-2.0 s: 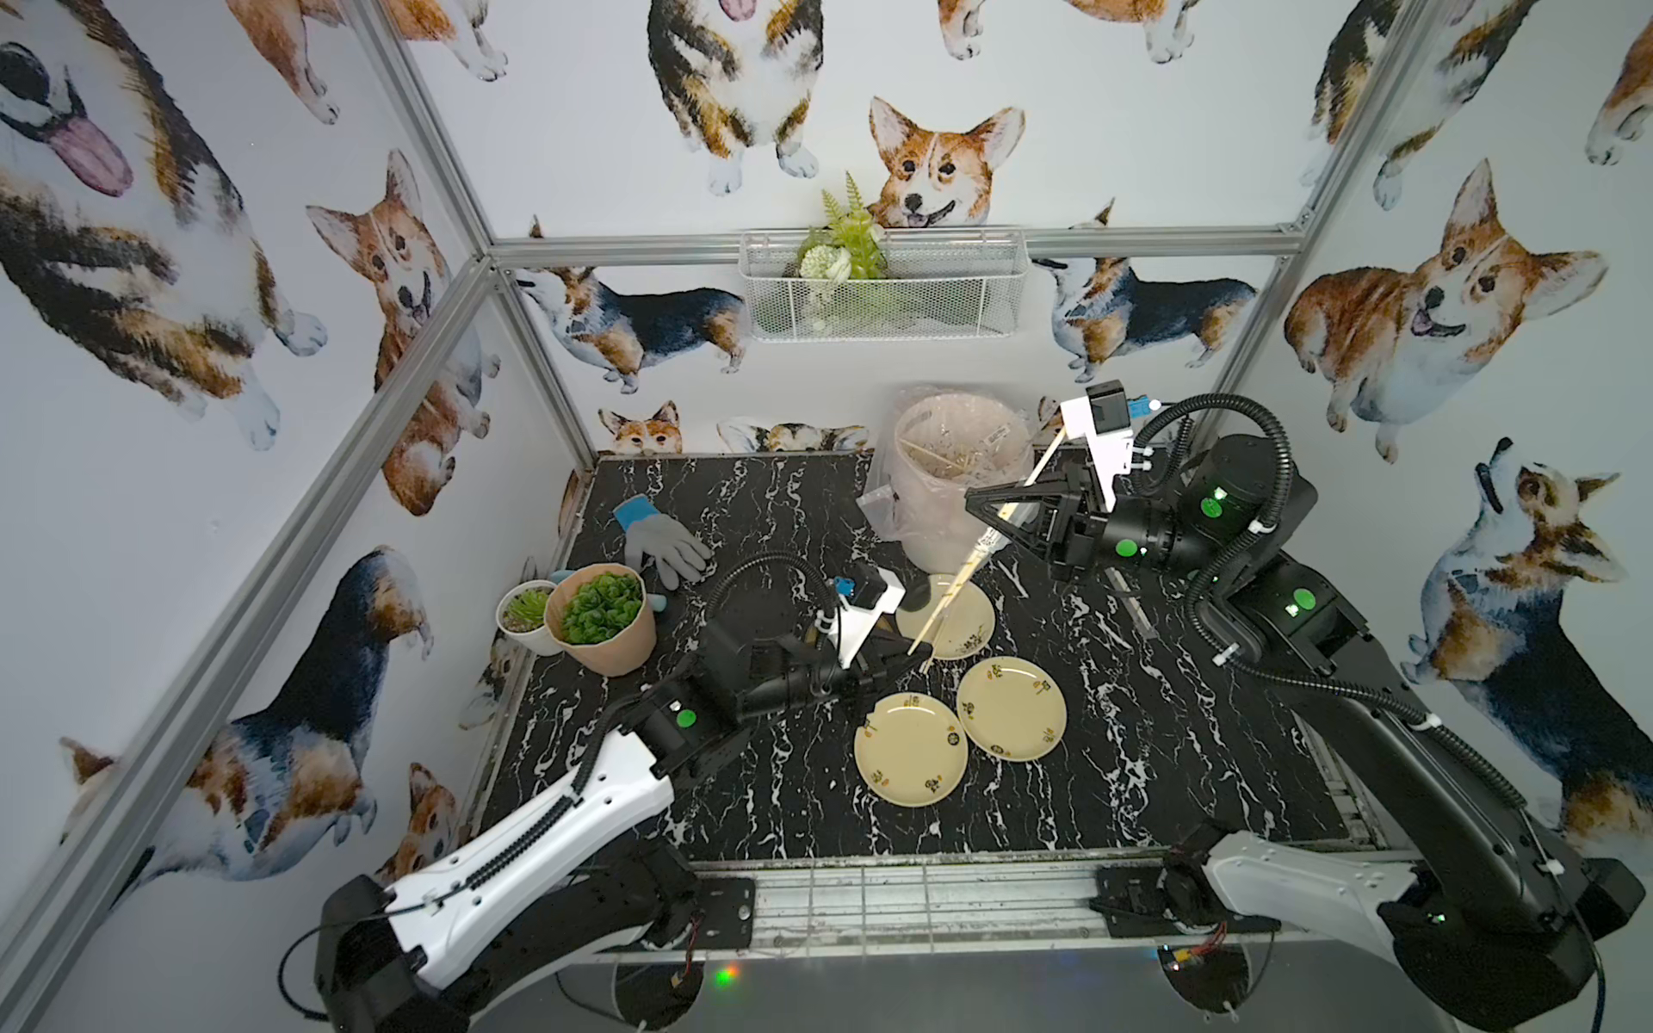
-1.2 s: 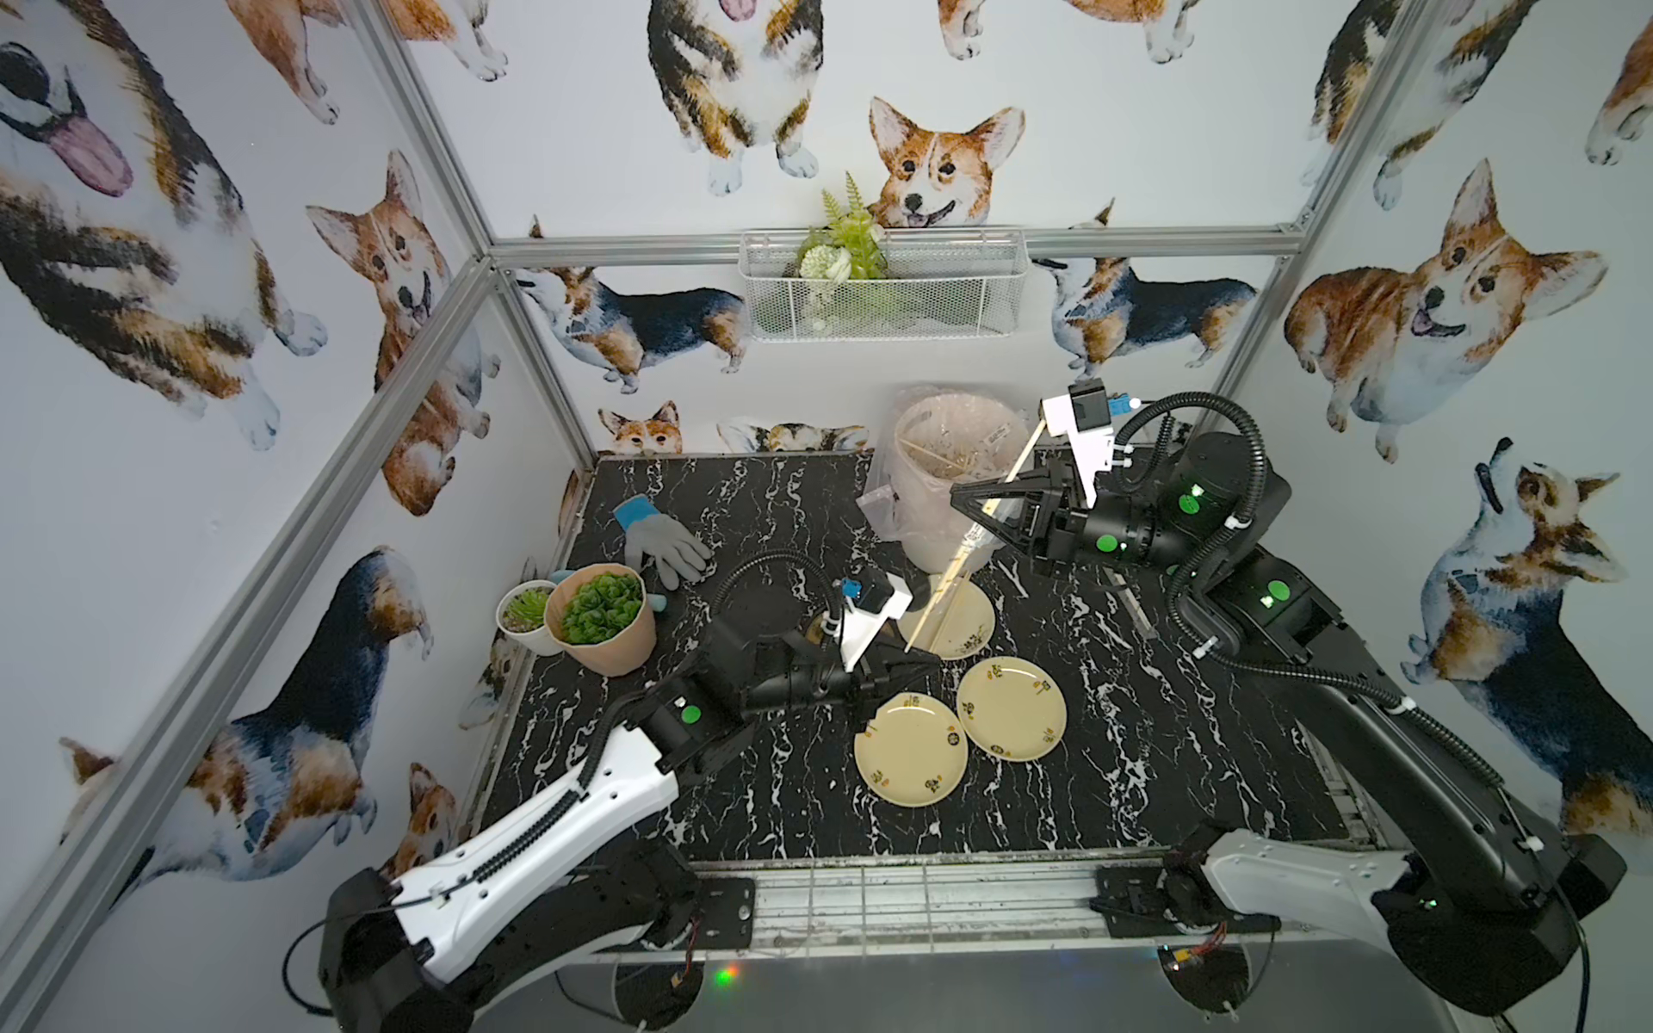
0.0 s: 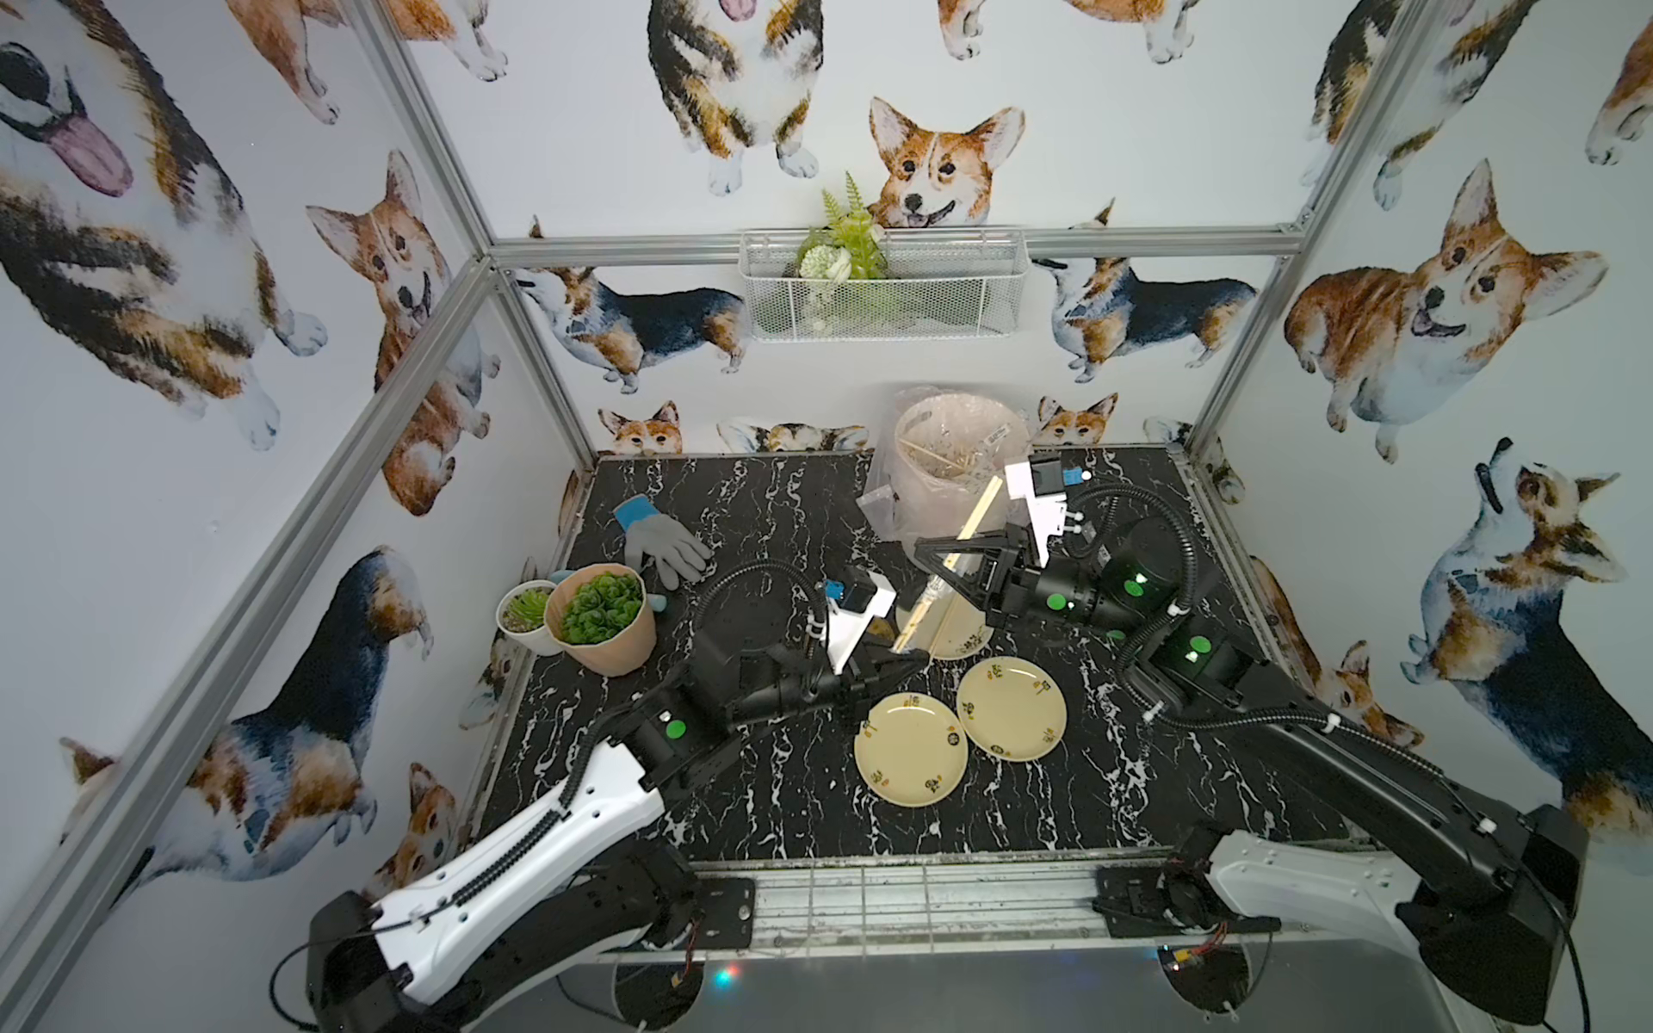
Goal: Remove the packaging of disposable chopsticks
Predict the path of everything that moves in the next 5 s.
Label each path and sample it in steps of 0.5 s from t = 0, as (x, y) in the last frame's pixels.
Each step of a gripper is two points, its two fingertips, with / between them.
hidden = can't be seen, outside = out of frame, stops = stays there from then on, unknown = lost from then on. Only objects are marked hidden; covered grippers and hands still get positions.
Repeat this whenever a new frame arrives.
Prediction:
pair of wooden chopsticks: (950, 558) (979, 566) (958, 576) (950, 602) (974, 566) (992, 525) (1016, 505) (1068, 512) (1076, 553) (1062, 594) (1042, 623)
clear plastic wrapper: (930, 597) (958, 615) (940, 633) (932, 651) (938, 646) (935, 621) (935, 615) hidden hidden hidden hidden
robot's left gripper: (925, 653)/(926, 655) (935, 625)/(956, 675) (959, 618)/(961, 621) (955, 633)/(956, 635) (951, 643)/(955, 651) (945, 651)/(946, 652) (932, 678)/(933, 678) (923, 477)/(923, 477) (961, 427)/(961, 427) (940, 433)/(982, 441) (930, 452)/(984, 462)
robot's right gripper: (917, 557)/(917, 555) (943, 569)/(944, 568) (931, 588)/(932, 577) (955, 534)/(956, 529) (982, 494)/(983, 493) (1024, 462)/(1024, 462) (1081, 408)/(1081, 408) (1133, 427)/(1134, 427) (1110, 501)/(1111, 501) (1107, 516)/(1108, 516) (1072, 548)/(1073, 548)

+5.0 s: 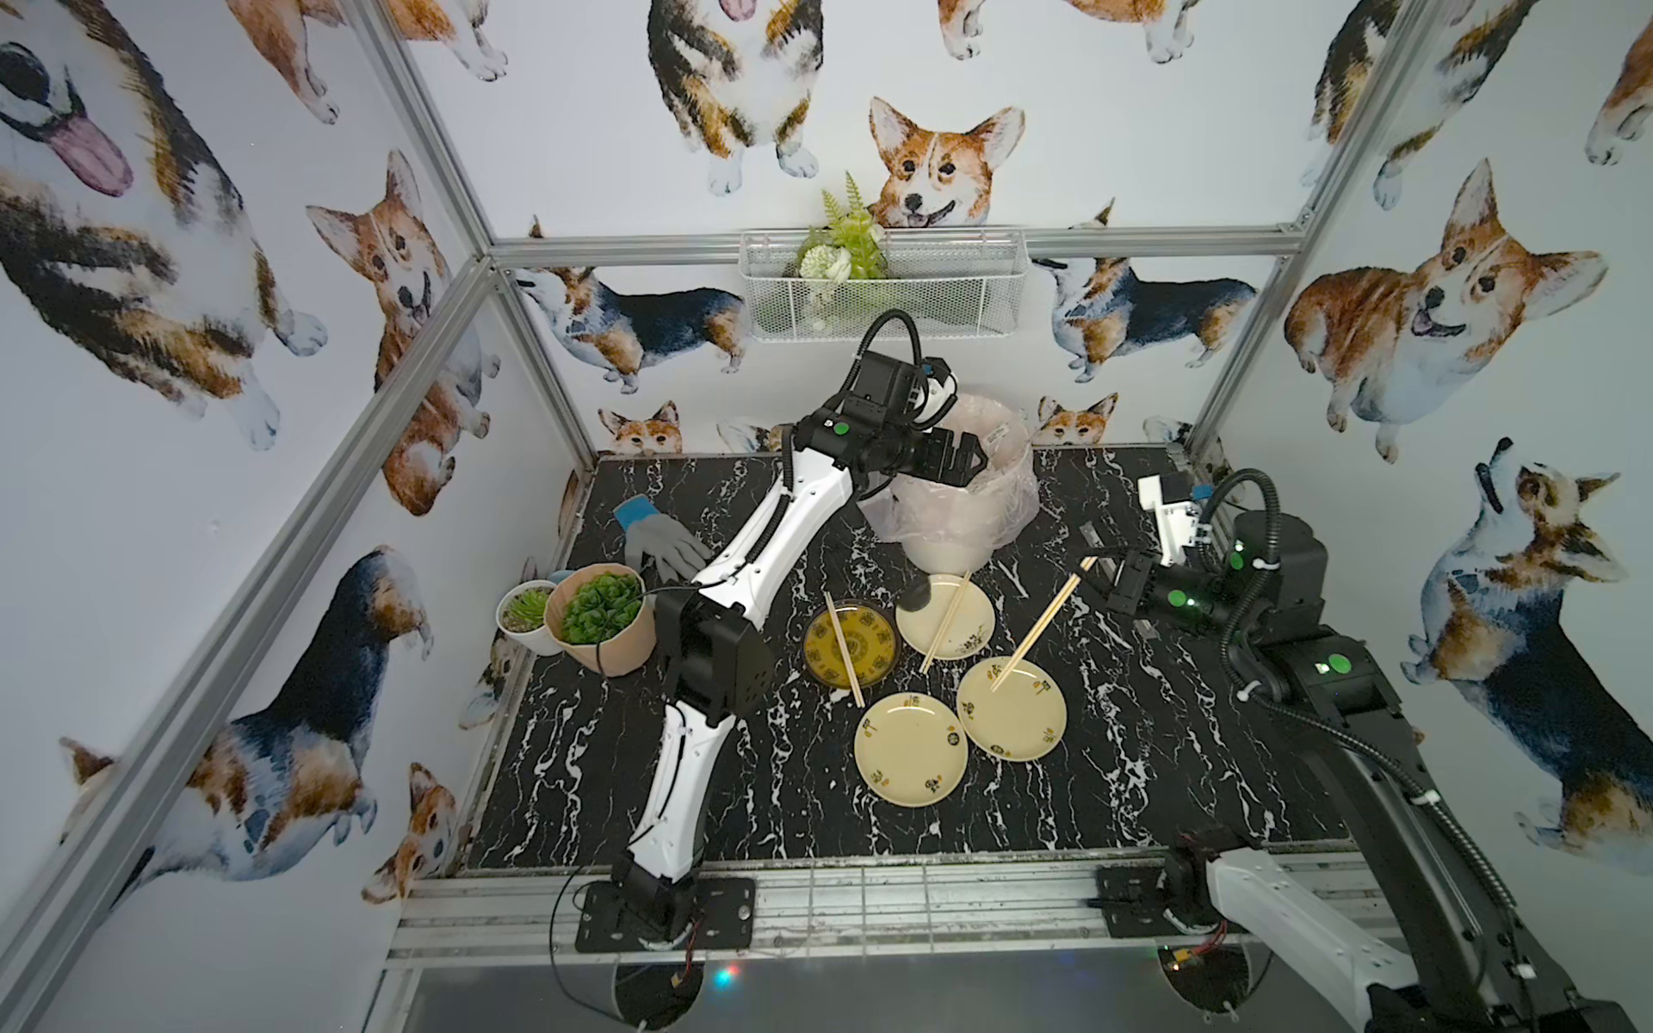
pair of wooden chopsticks: (1041, 625) (1010, 705) (1015, 705) (1010, 705) (993, 701) (970, 694) (953, 690) stops
robot's left gripper: (932, 452)/(986, 462) (946, 453)/(1000, 467) (947, 458)/(1002, 471) (948, 458)/(1003, 471) (950, 459)/(1005, 471) (951, 459)/(1006, 471) (952, 459)/(1007, 471) (954, 461)/(1009, 470) (949, 435)/(1007, 444) (955, 450)/(1008, 455) (975, 435)/(1017, 447)
robot's right gripper: (1066, 555)/(1067, 556) (1025, 633)/(1026, 634) (1026, 641)/(1026, 642) (1021, 641)/(1022, 642) (1019, 636)/(1023, 640) (1019, 632)/(1024, 636) (1025, 612)/(1030, 617) (1025, 557)/(1037, 561) (1024, 514)/(1039, 516) (1040, 487)/(1053, 494) (1001, 399)/(1008, 415)

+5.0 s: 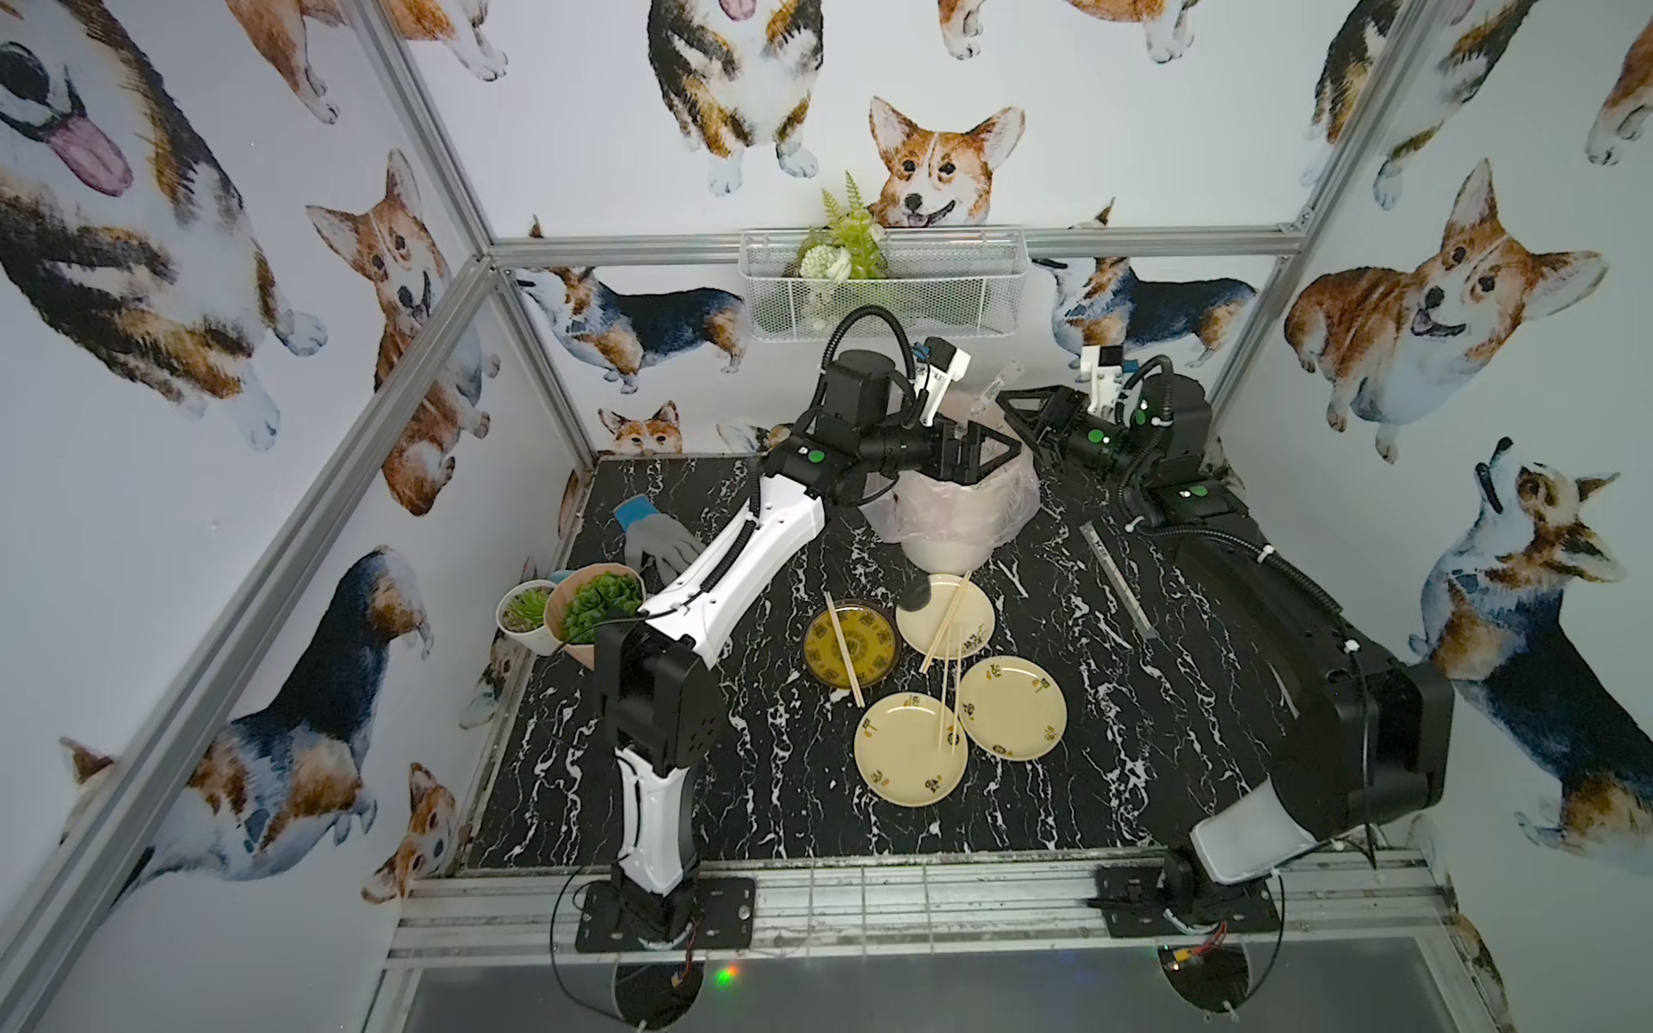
clear plastic wrapper: (992, 400) (994, 382) (987, 348) (952, 366) (954, 418) (959, 446) stops
robot's left gripper: (975, 435)/(1017, 447) (980, 434)/(1019, 449) (950, 434)/(994, 449) (814, 493)/(869, 501) (810, 495)/(865, 503) (817, 497)/(870, 501) (818, 494)/(872, 498) (799, 517)/(856, 527) stops
robot's right gripper: (1001, 399)/(1008, 415) (975, 391)/(978, 399) (985, 339)/(985, 339) (934, 394)/(953, 389) (938, 423)/(971, 413) (982, 498)/(1019, 484) (1019, 531)/(1060, 521) (1000, 636)/(1033, 634) (941, 655)/(972, 654) (941, 669)/(974, 666) (943, 674)/(977, 669)

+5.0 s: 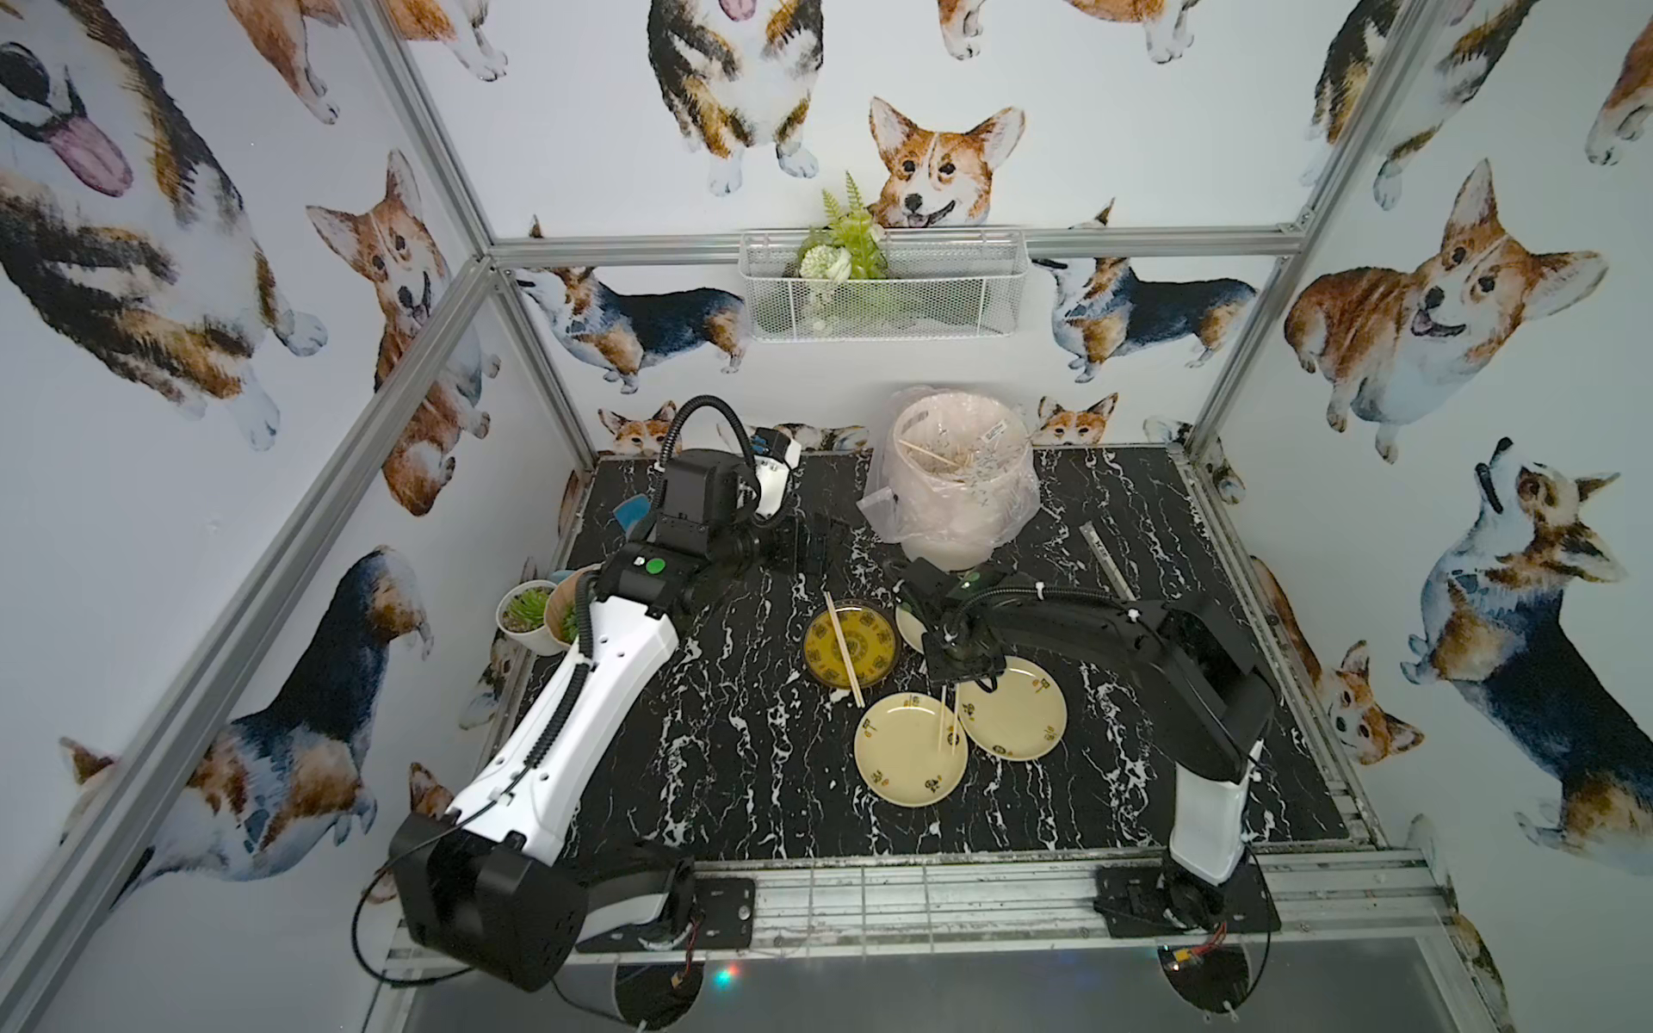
robot's right gripper: (943, 674)/(977, 669) (946, 675)/(980, 669) (960, 680)/(995, 675) (971, 683)/(1006, 679) (980, 683)/(1016, 678) (991, 667)/(1025, 665) (1166, 656)/(1202, 684) (1125, 577)/(1159, 587) (1119, 612)/(1150, 620) (1136, 630)/(1147, 632) (1106, 670)/(1106, 670)

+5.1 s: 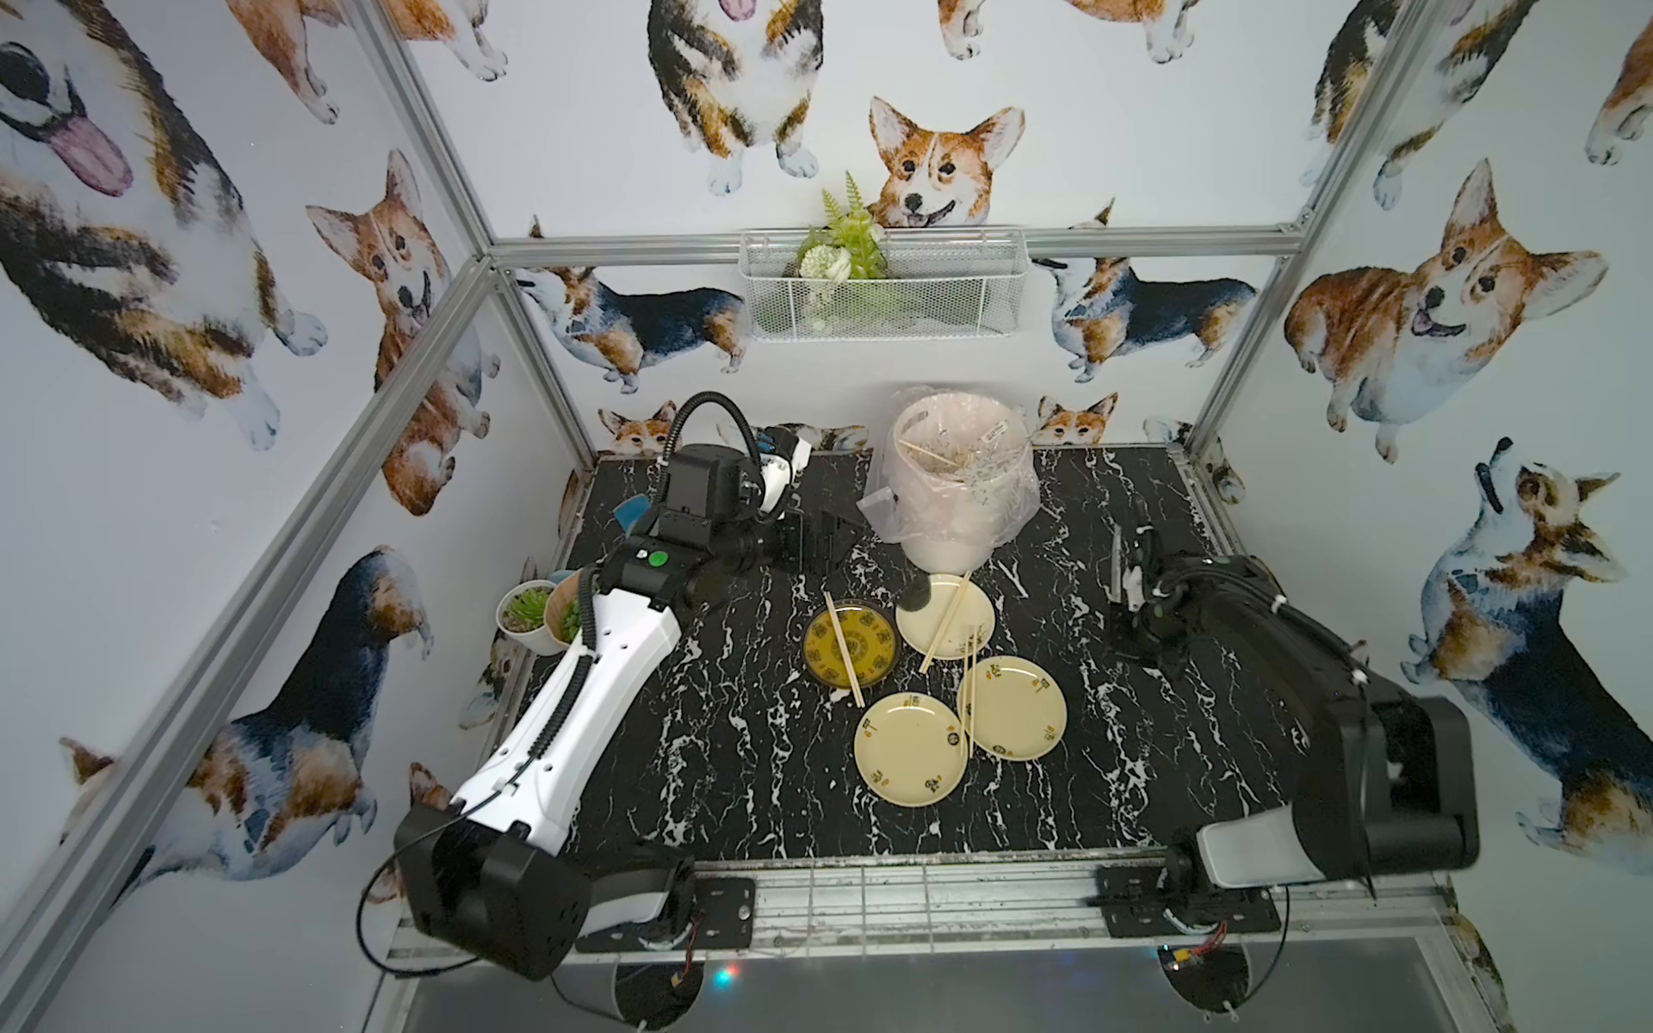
chopsticks in clear wrapper: (1116, 578) (1166, 504) (1100, 479) (991, 492) (971, 488) (963, 473) (959, 481) (949, 495) (937, 499) (922, 487) (907, 475)
robot's left gripper: (806, 519)/(861, 530) (885, 510)/(930, 522) (1001, 487)/(1029, 515) (994, 484)/(1001, 492) (983, 476)/(984, 478) (977, 472)/(979, 473) (963, 458)/(977, 468) (941, 441)/(945, 444) (935, 427)/(936, 428) (959, 475)/(960, 476) (918, 454)/(920, 455)
robot's right gripper: (1114, 655)/(1114, 655) (1147, 600)/(1147, 600) (1065, 574)/(1065, 574) (986, 615)/(986, 615) (975, 601)/(977, 571) (947, 564)/(952, 546) (946, 558)/(946, 557) (940, 600)/(940, 598) (928, 561)/(928, 560) (924, 515)/(924, 514) (945, 558)/(945, 534)

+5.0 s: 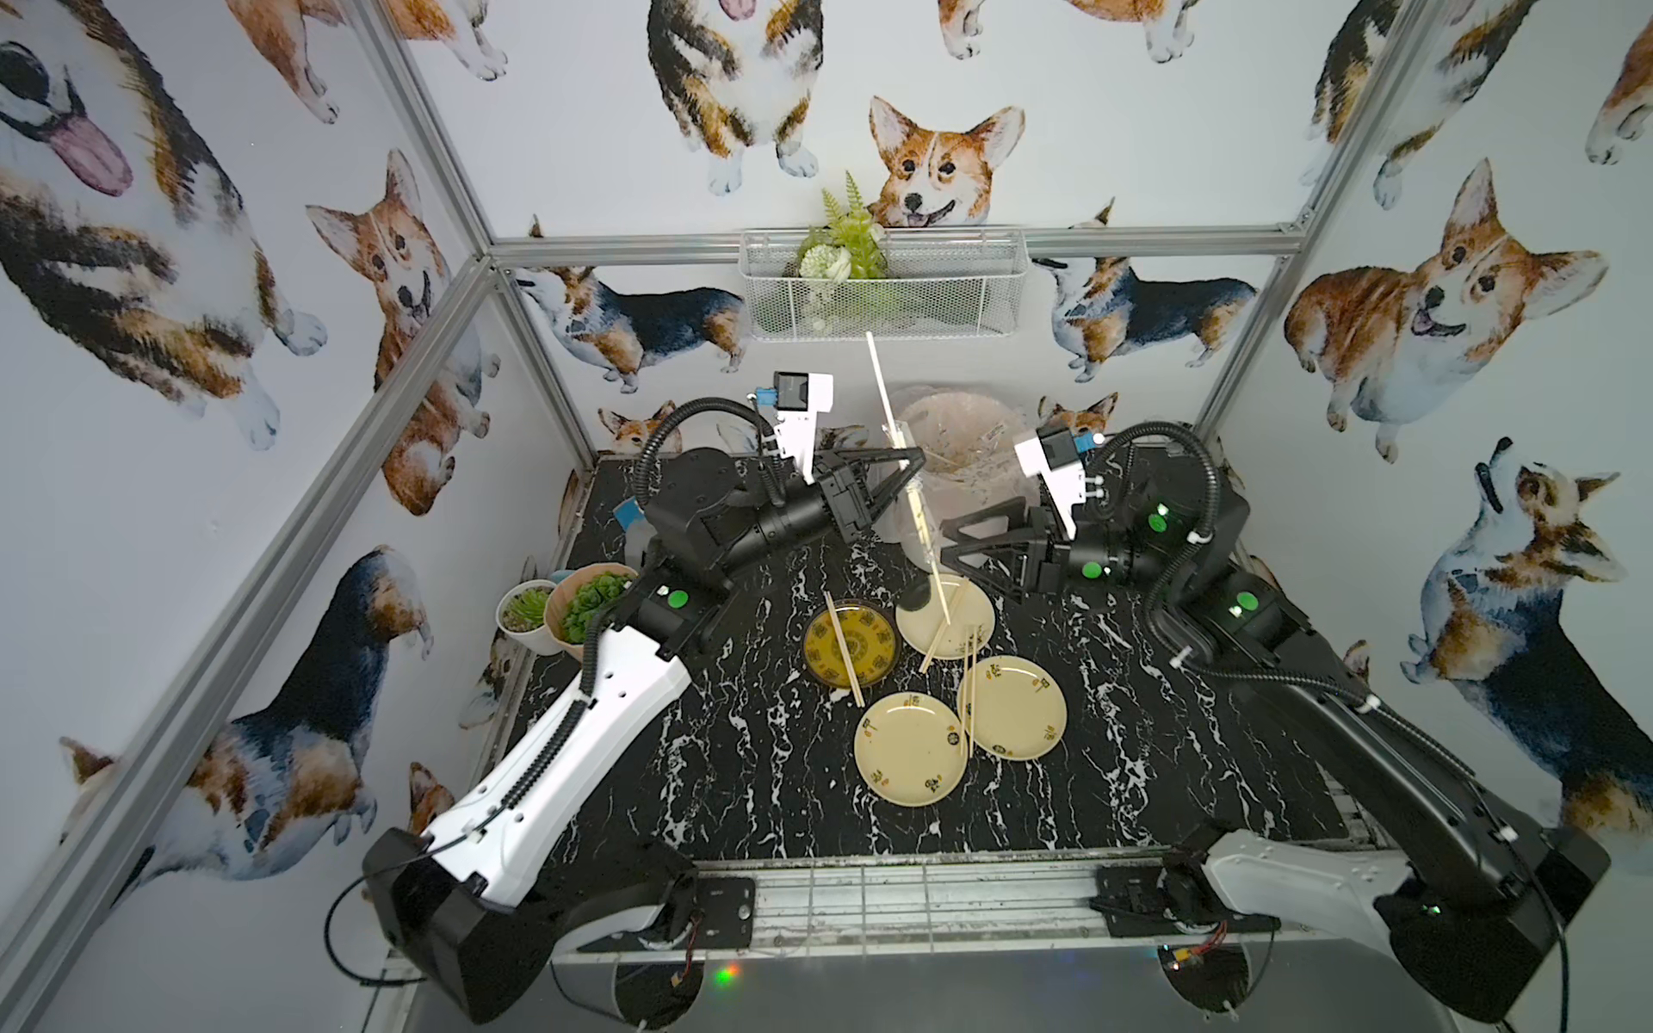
chopsticks in clear wrapper: (907, 475) (886, 428) (887, 425) (890, 419) (888, 417) (898, 423) (913, 430) (928, 440) (957, 483) (988, 535) (1010, 573)
robot's left gripper: (918, 454)/(920, 455) (896, 400)/(897, 401) (894, 396)/(894, 397) (900, 396)/(901, 396) (907, 396)/(907, 396) (916, 415)/(917, 416) (943, 455)/(944, 456) (947, 459)/(948, 460) (955, 485)/(956, 486) (1011, 575)/(1012, 577) (1018, 597)/(1018, 599)
robot's right gripper: (945, 557)/(945, 534) (939, 609)/(939, 609) (935, 599)/(935, 598) (936, 598)/(936, 597) (937, 593)/(937, 593) (934, 578)/(934, 577) (926, 562)/(926, 562) (936, 556)/(938, 538) (992, 533)/(1005, 505) (981, 518)/(994, 485) (978, 522)/(984, 499)

